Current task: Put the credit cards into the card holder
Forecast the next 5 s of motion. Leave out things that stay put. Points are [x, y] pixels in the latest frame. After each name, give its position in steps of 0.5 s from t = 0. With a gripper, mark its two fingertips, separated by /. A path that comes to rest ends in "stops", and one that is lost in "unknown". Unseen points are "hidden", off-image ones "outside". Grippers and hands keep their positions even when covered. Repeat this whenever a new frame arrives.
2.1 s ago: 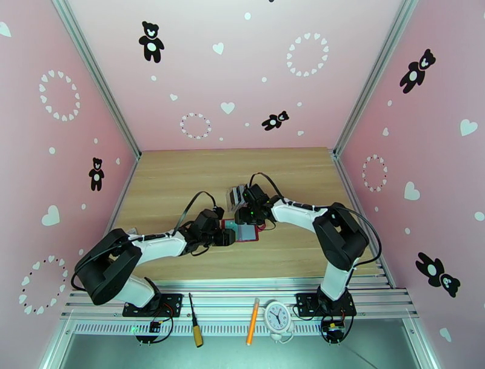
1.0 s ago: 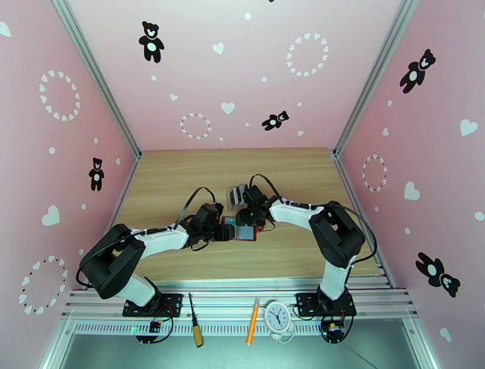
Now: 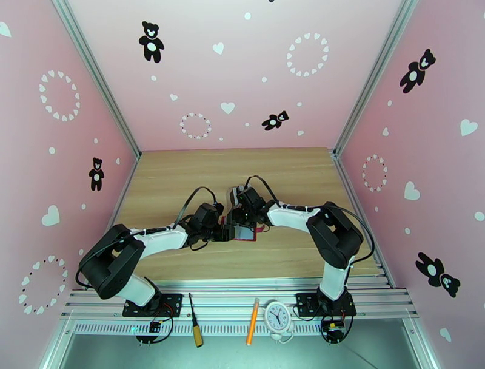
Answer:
left gripper: [230, 236]/[230, 231] [231, 236]/[230, 231] [231, 236]/[230, 231] [228, 235]/[227, 230] [223, 234]/[223, 229] [219, 232]/[218, 229] [217, 233]/[217, 229] [220, 229]/[220, 225] [223, 225]/[223, 221] [225, 218]/[225, 212] [228, 205]/[227, 197]
right gripper: [232, 222]/[233, 225] [229, 222]/[230, 225] [229, 220]/[230, 223] [230, 220]/[231, 223] [233, 221]/[233, 225] [235, 223]/[236, 226] [237, 224]/[238, 227] [240, 223]/[240, 226] [242, 221]/[243, 225] [244, 214]/[245, 219] [245, 200]/[246, 206]

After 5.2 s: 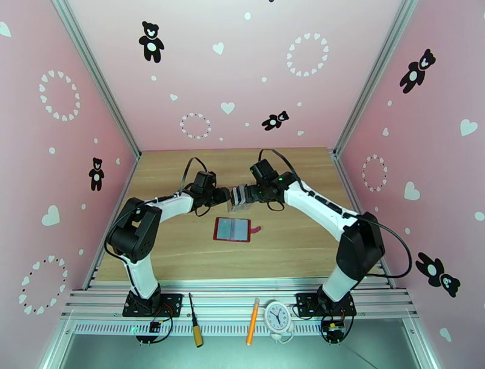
right gripper: [246, 194]/[247, 200] [245, 191]/[249, 196] [243, 191]/[249, 195] [242, 193]/[249, 196] [242, 193]/[249, 195] [242, 193]/[249, 194] stops

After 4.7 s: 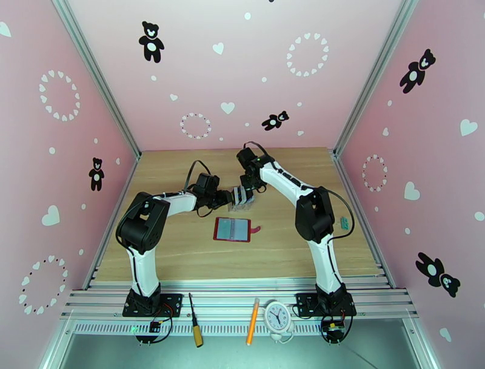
black credit card: [244, 194] [244, 194] [244, 194] [244, 194] [244, 194] [244, 194] [244, 194] [243, 191] [244, 186] [248, 192] [249, 209]
right gripper: [242, 189]/[249, 191] [242, 189]/[249, 191] [239, 191]/[246, 192] [239, 191]/[246, 192] [240, 192]/[245, 192] [240, 192]/[245, 193] [241, 193]/[244, 193] [241, 190]/[244, 190] [243, 184]/[245, 186] [247, 191]/[249, 193] [250, 207]/[251, 210]

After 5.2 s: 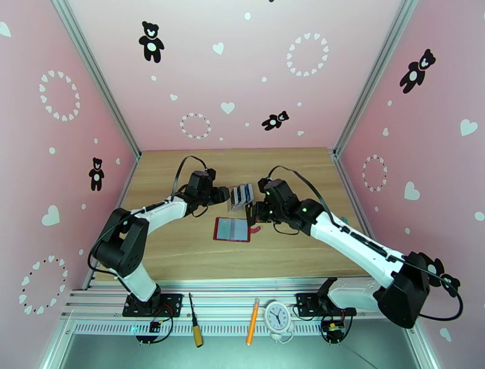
black credit card: [249, 215] [243, 221] [240, 223] [238, 225] [236, 227] stops
left gripper: [229, 199]/[228, 191] [223, 221]/[223, 215] [221, 225]/[221, 219] [220, 227]/[220, 222] [218, 230]/[218, 225] stops
right gripper: [251, 213]/[252, 216] [246, 219]/[247, 222] [244, 221]/[245, 224] [242, 223]/[243, 226] stops

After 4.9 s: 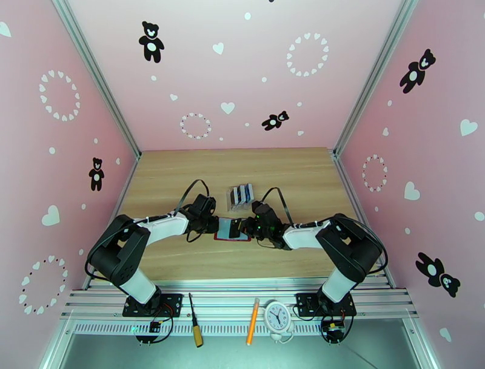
red card holder: [233, 229] [233, 229] [233, 229] [233, 229] [233, 230] [233, 230] [233, 231] [234, 231] [238, 231] [242, 231] [245, 232]
teal credit card: [225, 229] [225, 229] [225, 229] [225, 229] [225, 229] [225, 229] [225, 229] [226, 229] [229, 230] [233, 231] [236, 232]
left gripper: [217, 229]/[217, 225] [217, 229]/[217, 225] [217, 229]/[217, 224] [217, 229]/[217, 224] [218, 228]/[218, 224] [218, 228]/[218, 223] [218, 228]/[218, 223] [219, 228]/[219, 223] [222, 229]/[222, 225] [225, 231]/[225, 226] [227, 232]/[227, 227]

